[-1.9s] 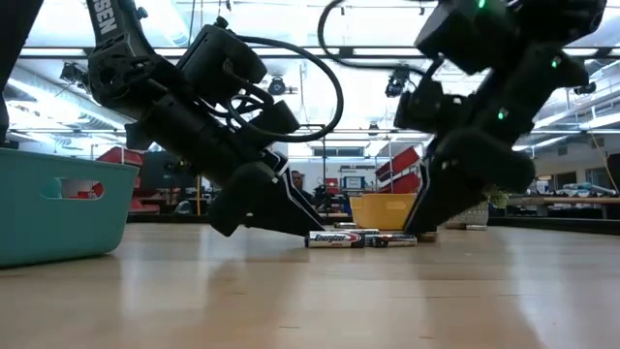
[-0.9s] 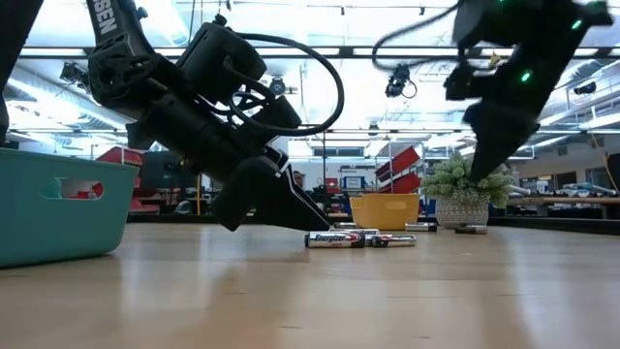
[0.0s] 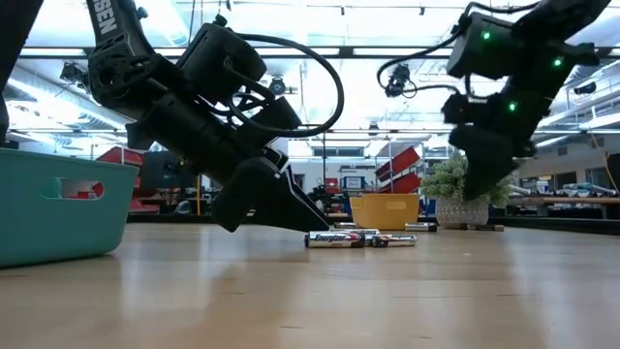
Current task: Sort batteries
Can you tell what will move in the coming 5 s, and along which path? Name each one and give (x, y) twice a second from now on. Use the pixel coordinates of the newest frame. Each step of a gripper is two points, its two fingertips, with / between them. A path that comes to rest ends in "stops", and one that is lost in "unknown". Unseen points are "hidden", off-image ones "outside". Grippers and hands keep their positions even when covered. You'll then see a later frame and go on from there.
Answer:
black and copper battery: (489, 228) (489, 228) (442, 231) (280, 232) hidden hidden hidden hidden hidden hidden hidden
silver battery: (477, 228) (477, 228) (477, 228) (477, 228) (471, 228) (461, 229) (450, 229) stops
silver and black battery: (455, 226) (455, 226) (455, 226) (455, 226) (451, 226) (441, 227) (428, 228) stops
robot's left gripper: (324, 220)/(325, 229) (324, 219)/(326, 228) (324, 219)/(325, 229) (325, 218)/(326, 228) (332, 205)/(334, 214) (328, 202)/(329, 211) (325, 183)/(328, 190) (237, 107)/(244, 107) (109, 155)/(109, 155) (55, 186)/(55, 186) (33, 214)/(33, 215)
robot's right gripper: (467, 200)/(471, 199) (492, 208)/(492, 208) (483, 235)/(483, 235) (473, 215)/(473, 215) (471, 233)/(471, 233) (450, 210)/(450, 210) (443, 197)/(443, 197) (420, 168)/(420, 168) (396, 151)/(396, 151) (373, 167)/(373, 167) (367, 163)/(367, 163)

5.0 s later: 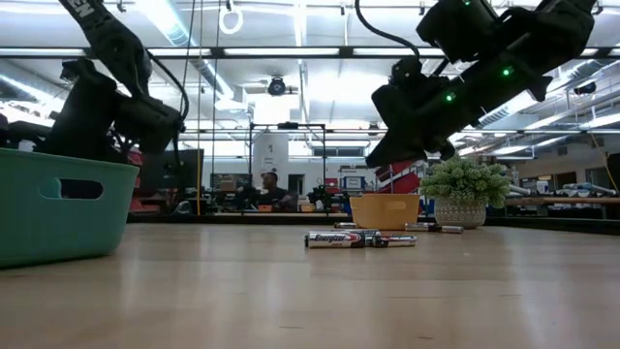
robot's left gripper: (33, 214)/(33, 215) (18, 222)/(18, 222) (48, 219)/(49, 219) (41, 211)/(41, 211) (13, 205)/(13, 206) outside outside outside outside (16, 238)/(14, 240) (31, 231)/(31, 232)
robot's right gripper: (367, 163)/(367, 163) (363, 159)/(363, 159) (362, 157)/(362, 157) (361, 156)/(361, 156) (361, 155)/(361, 155) (361, 154)/(361, 154) (359, 152)/(359, 152) stops

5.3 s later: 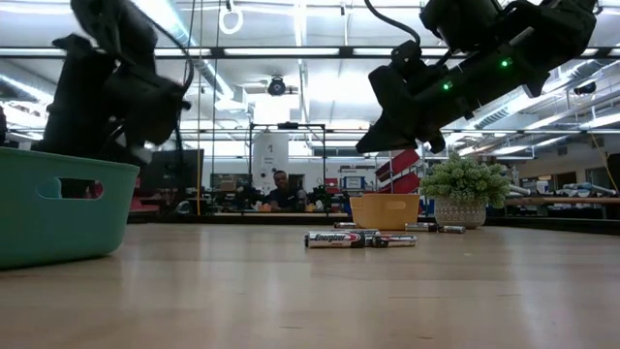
robot's left gripper: (49, 217)/(49, 217) (85, 183)/(85, 183) (32, 210)/(32, 213) (42, 211)/(40, 216) (56, 219)/(55, 229) (46, 225)/(46, 235) (51, 232)/(51, 240) (56, 234)/(56, 238) (86, 226)/(86, 227) (116, 220)/(116, 220) (127, 221)/(127, 221)

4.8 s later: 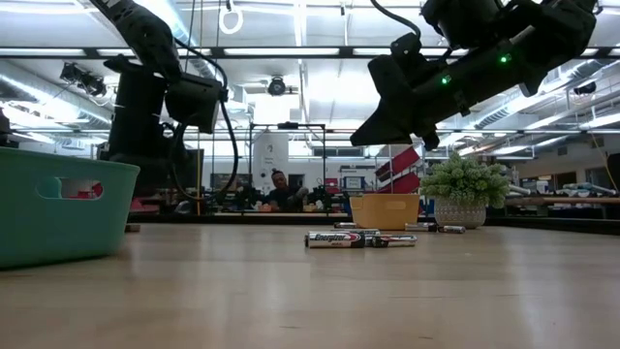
black and copper battery: (125, 228) (130, 229) (134, 230) (137, 231) (140, 231) stops
robot's left gripper: (117, 220)/(117, 220) (141, 222)/(141, 222) (152, 220)/(152, 220) (150, 208)/(150, 208) (134, 209)/(135, 210) (151, 210)/(155, 212) (155, 211)/(162, 212) (152, 219)/(158, 220) (156, 218)/(161, 219) (140, 223)/(145, 227) (129, 244)/(133, 248)

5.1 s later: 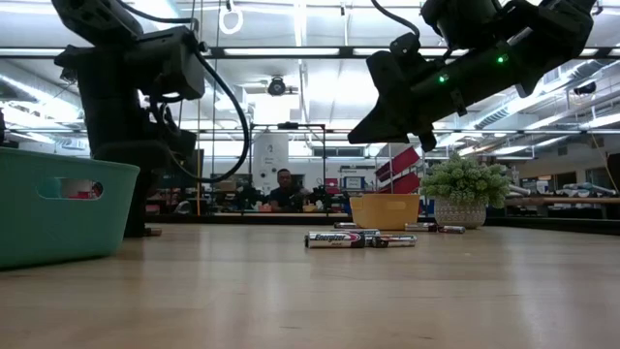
black and copper battery: (142, 232) (147, 231) (154, 231) (189, 216) (241, 181) (317, 96) (326, 74) (337, 51) (350, 51) (356, 80) (362, 108)
robot's left gripper: (131, 245)/(134, 247) (138, 244)/(138, 245) (151, 238)/(152, 238) (162, 235)/(163, 235) (237, 190)/(237, 190) (318, 95)/(318, 94) (326, 76)/(326, 75) (341, 54)/(341, 54) (352, 44)/(352, 44) (350, 47)/(352, 44) (329, 97)/(337, 93)
robot's right gripper: (349, 139)/(349, 139) (349, 139)/(349, 139) (349, 139)/(349, 139) (349, 139)/(349, 139) (347, 138)/(347, 138) (338, 82)/(338, 83) (335, 48)/(338, 53) (334, 32)/(336, 37) (334, 27)/(336, 31) (335, 27)/(335, 28) (348, 57)/(349, 58)

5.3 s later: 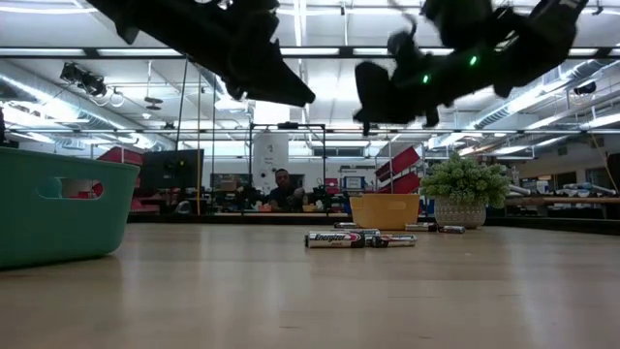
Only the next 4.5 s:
black and copper battery: (366, 125) (377, 160) (384, 181) (384, 182) hidden hidden hidden hidden hidden hidden
robot's left gripper: (304, 102)/(312, 98) (285, 108)/(292, 108) (286, 107)/(293, 105) (266, 132)/(271, 132) outside outside outside outside outside outside
robot's right gripper: (355, 119)/(357, 120) (371, 171)/(372, 172) (372, 174)/(374, 175) (370, 174)/(373, 176) (361, 160)/(365, 161) (348, 78)/(351, 81) (349, 57)/(351, 62) stops

